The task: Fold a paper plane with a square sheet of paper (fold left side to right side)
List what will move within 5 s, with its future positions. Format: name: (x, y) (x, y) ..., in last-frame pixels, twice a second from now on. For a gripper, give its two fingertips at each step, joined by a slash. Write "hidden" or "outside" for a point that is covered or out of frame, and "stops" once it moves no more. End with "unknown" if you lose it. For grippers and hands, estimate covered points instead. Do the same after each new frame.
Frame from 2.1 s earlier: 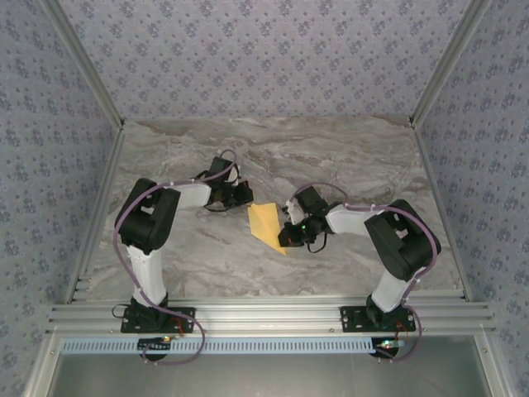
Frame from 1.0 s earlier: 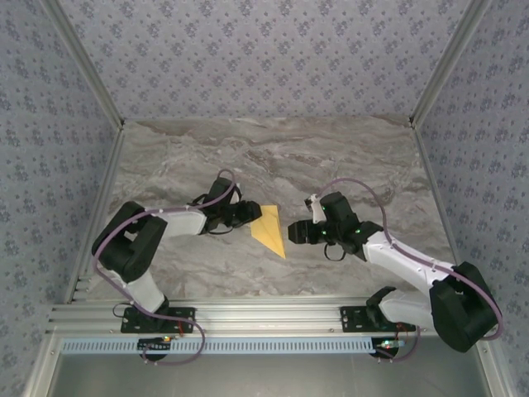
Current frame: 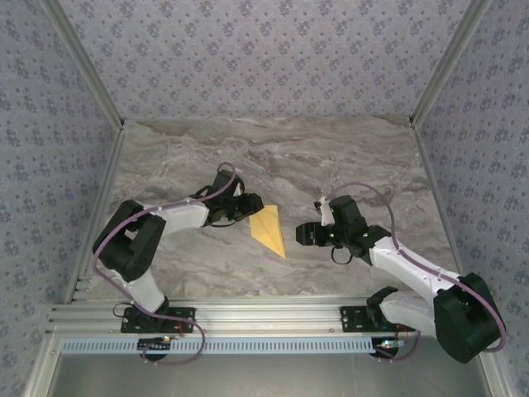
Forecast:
yellow folded paper: (267, 227) (268, 228) (269, 226) (269, 216) (267, 194) (269, 199) (276, 203) (283, 214) (281, 227) stops
robot's left gripper: (252, 211)/(261, 206) (256, 215)/(264, 210) (264, 209)/(268, 207) (267, 191)/(267, 191) (263, 172)/(263, 172) (264, 175)/(264, 175) (239, 187)/(247, 178) (199, 208)/(215, 200) (196, 212)/(213, 203) (206, 216)/(223, 207) (241, 224)/(257, 216)
robot's right gripper: (296, 234)/(311, 233) (296, 235)/(311, 234) (295, 237)/(312, 237) (292, 230)/(306, 236) (278, 223)/(285, 228) (271, 215)/(273, 218) (279, 220)/(280, 220) (292, 226)/(293, 225) (290, 235)/(292, 232) (275, 254)/(289, 233) (284, 232)/(310, 220)

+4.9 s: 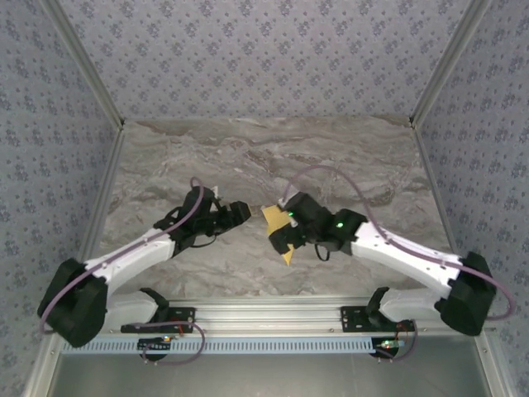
yellow folded paper: (281, 230) (282, 230) (279, 230) (276, 226) (275, 222) (277, 229) (279, 234) (282, 239) stops
robot's left gripper: (234, 221)/(249, 212) (262, 222)/(276, 216) (273, 218)/(276, 216) (264, 210)/(264, 210) (265, 210)/(265, 210) (266, 217)/(266, 217) (268, 221)/(268, 221) (251, 219)/(262, 218) (261, 248)/(276, 256) (276, 249)/(293, 259) (282, 251)/(298, 261)
robot's right gripper: (276, 239)/(302, 222) (298, 231)/(321, 229) (295, 237)/(316, 233) (298, 220)/(311, 222) (282, 214)/(285, 214) (281, 217)/(282, 217) (283, 220)/(283, 220) (290, 228)/(290, 228) (294, 227)/(295, 227) stops

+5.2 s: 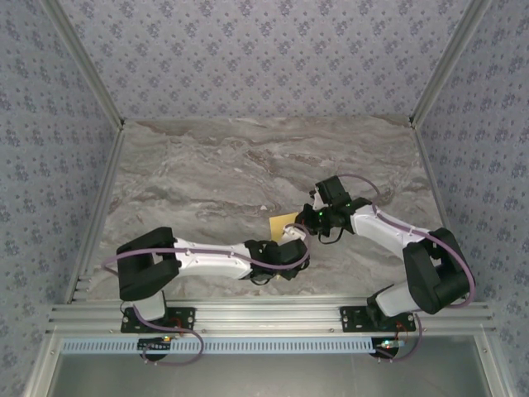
yellow folded paper: (285, 240) (287, 239) (288, 238) (291, 236) (295, 233) (298, 230) (303, 230) (307, 229) (311, 229) stops
robot's left gripper: (280, 252)/(295, 260) (283, 254)/(292, 260) (286, 255)/(290, 258) (288, 255)/(291, 257) (286, 254)/(288, 254) (293, 245)/(294, 245) (298, 247)/(299, 247) (303, 246)/(305, 246) (302, 244)/(307, 244) (305, 238)/(309, 238) (305, 243)/(315, 245)
robot's right gripper: (295, 227)/(295, 228) (295, 228)/(295, 229) (295, 227)/(295, 227) (296, 208)/(310, 216) (313, 220)/(330, 228) (303, 230)/(317, 236) (301, 229)/(315, 235) (308, 228)/(321, 235) (309, 228)/(320, 235) (313, 231)/(320, 235) (313, 231)/(320, 235)

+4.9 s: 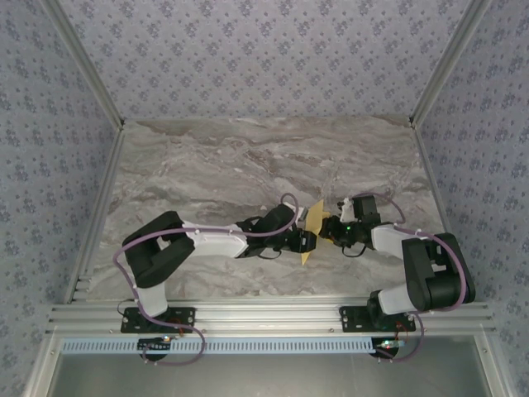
yellow folded paper: (315, 228) (317, 229) (317, 229) (315, 229) (297, 221) (274, 211) (278, 219) (282, 227) (287, 227) (294, 227) (294, 226)
robot's left gripper: (306, 241)/(315, 242) (309, 241)/(323, 247) (305, 241)/(318, 248) (306, 244)/(308, 245) (279, 226)/(279, 226) (257, 225)/(257, 225) (272, 239)/(272, 239) (275, 244)/(275, 244) (280, 243)/(280, 243) (289, 241)/(289, 241) (290, 242)/(290, 242)
robot's right gripper: (313, 231)/(320, 235) (313, 231)/(320, 235) (313, 231)/(319, 236) (313, 231)/(319, 235) (306, 220)/(315, 225) (309, 225)/(322, 230) (319, 226)/(333, 233) (314, 231)/(326, 238) (297, 230)/(307, 236) (293, 225)/(302, 231) (292, 220)/(300, 226)

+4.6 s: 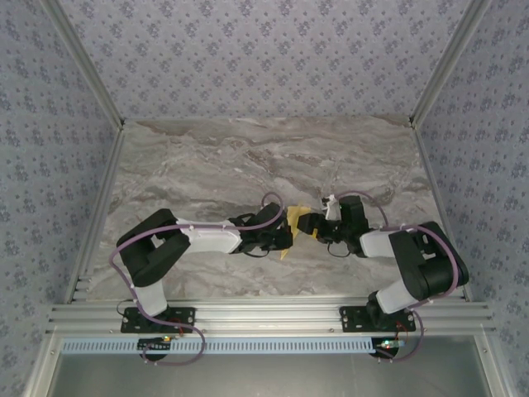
robot's left gripper: (290, 241)/(290, 241) (290, 242)/(290, 242) (288, 242)/(291, 241) (277, 231)/(287, 229) (277, 225)/(287, 222) (284, 220)/(288, 219) stops
robot's right gripper: (294, 224)/(302, 230) (291, 219)/(299, 225) (291, 218)/(298, 224) (290, 218)/(298, 224) (290, 218)/(298, 224) (290, 218)/(298, 224) (302, 214)/(311, 221) (300, 202)/(311, 212) (294, 200)/(305, 210) (292, 201)/(305, 211) (290, 203)/(305, 212)

